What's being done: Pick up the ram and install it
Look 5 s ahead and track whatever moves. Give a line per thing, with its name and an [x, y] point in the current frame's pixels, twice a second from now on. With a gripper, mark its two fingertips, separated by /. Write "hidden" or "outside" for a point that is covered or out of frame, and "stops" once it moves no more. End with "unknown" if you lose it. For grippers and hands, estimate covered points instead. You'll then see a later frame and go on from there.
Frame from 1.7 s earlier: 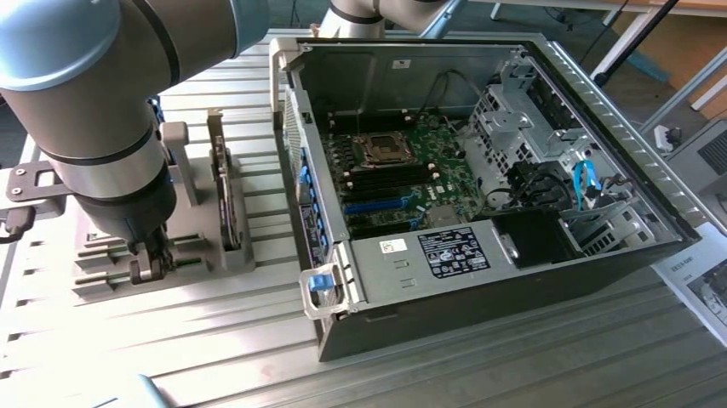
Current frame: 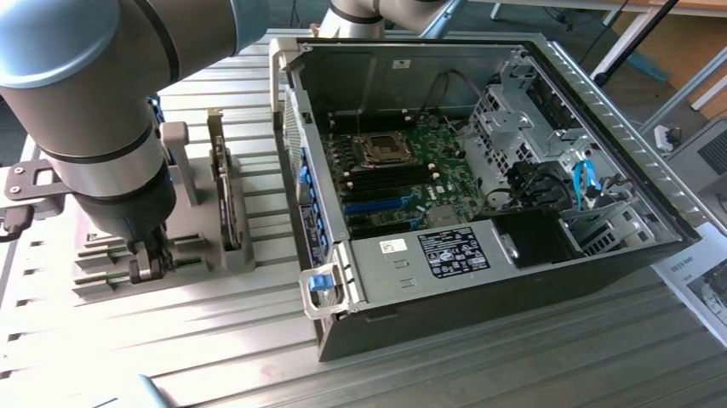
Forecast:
green RAM stick: [140, 274] [138, 272] [136, 270] [134, 266] [132, 262] [129, 260] [127, 257] [125, 254] [122, 250] [117, 246] [113, 241]
black robot gripper: [165, 271]/[164, 265] [163, 269]/[162, 263] [161, 266]/[160, 261] [159, 262]/[158, 257] [157, 259]/[156, 253] [156, 255]/[154, 249] [154, 252]/[152, 246] [151, 249]/[150, 244] [149, 245]/[148, 239] [145, 241]/[144, 235] [141, 236]/[140, 230]

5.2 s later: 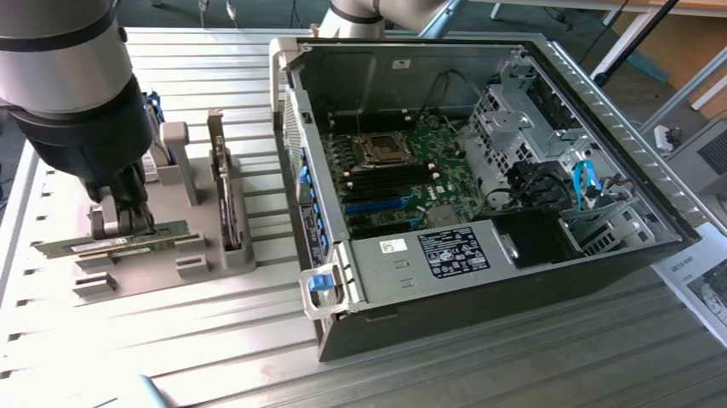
green RAM stick: [111, 239] [108, 234] [104, 228] [100, 222] [95, 214] [87, 205] [83, 199] [79, 193] stops
black robot gripper: [140, 233]/[139, 228] [137, 229]/[136, 223] [134, 223]/[133, 217] [131, 216]/[129, 211] [126, 209]/[125, 203] [120, 199]/[119, 194] [116, 193]/[115, 187] [113, 187]/[112, 181] stops

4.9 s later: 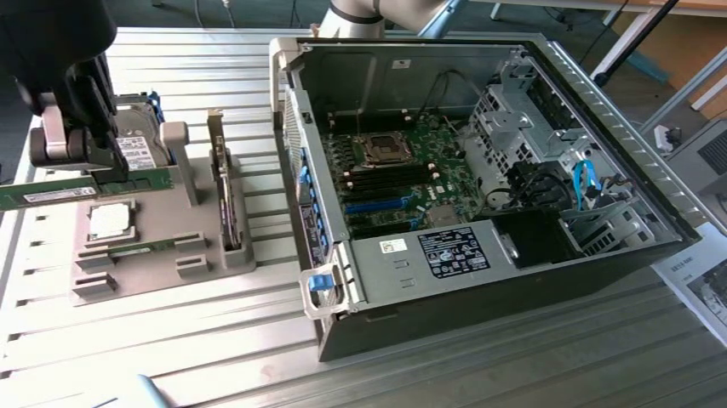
green RAM stick: [76, 189] [82, 190] [88, 191] [94, 192] [100, 193] [108, 193] [121, 194] [136, 195] [153, 195] [168, 195] [183, 195]
black robot gripper: [110, 182]/[109, 177] [116, 183]/[115, 178] [123, 184]/[122, 178] [129, 185]/[128, 179] [135, 186]/[134, 180] [145, 187]/[144, 181] [157, 188]/[156, 182] [172, 188]/[171, 183] [189, 189]/[187, 184] [203, 189]/[202, 184] [219, 189]/[218, 184]

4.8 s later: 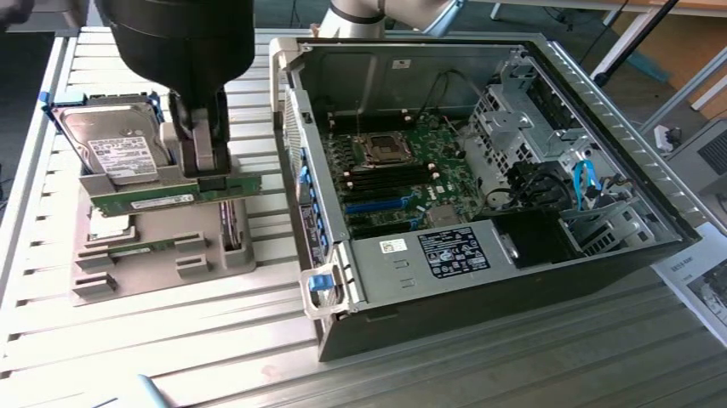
green RAM stick: [176, 195] [193, 195] [210, 195] [226, 195] [243, 195] [260, 196] [276, 196] [290, 196] [309, 197] [329, 197] [349, 196]
black robot gripper: [212, 189]/[211, 184] [229, 189]/[227, 184] [245, 189]/[244, 184] [261, 189]/[260, 184] [277, 189]/[275, 184] [293, 189]/[292, 184] [309, 190]/[308, 184] [323, 190]/[322, 185] [341, 190]/[340, 185] [360, 190]/[359, 184] [379, 189]/[378, 184]

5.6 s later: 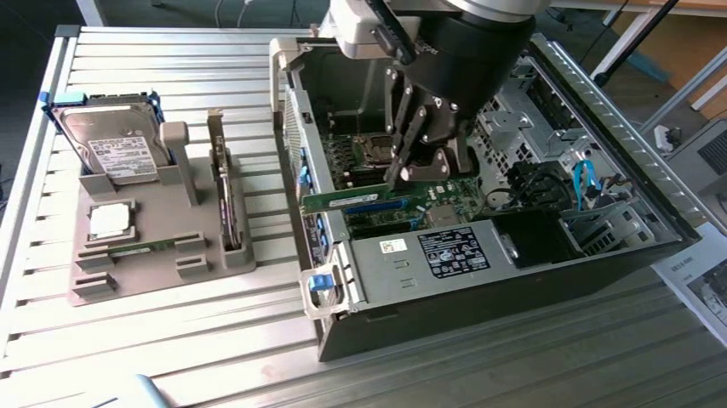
green RAM stick: [368, 196] [387, 196] [405, 196] [421, 197] [432, 197] [442, 197] [452, 197] [455, 196] [455, 194] [456, 192] [454, 187]
black robot gripper: [399, 189]/[398, 184] [417, 189]/[416, 184] [435, 190]/[434, 184] [453, 190]/[452, 185] [464, 190]/[463, 185] [475, 190]/[474, 185] [486, 190]/[485, 185] [488, 189]/[487, 183] [488, 188]/[487, 182] [488, 185]/[487, 180] [487, 181]/[486, 176]

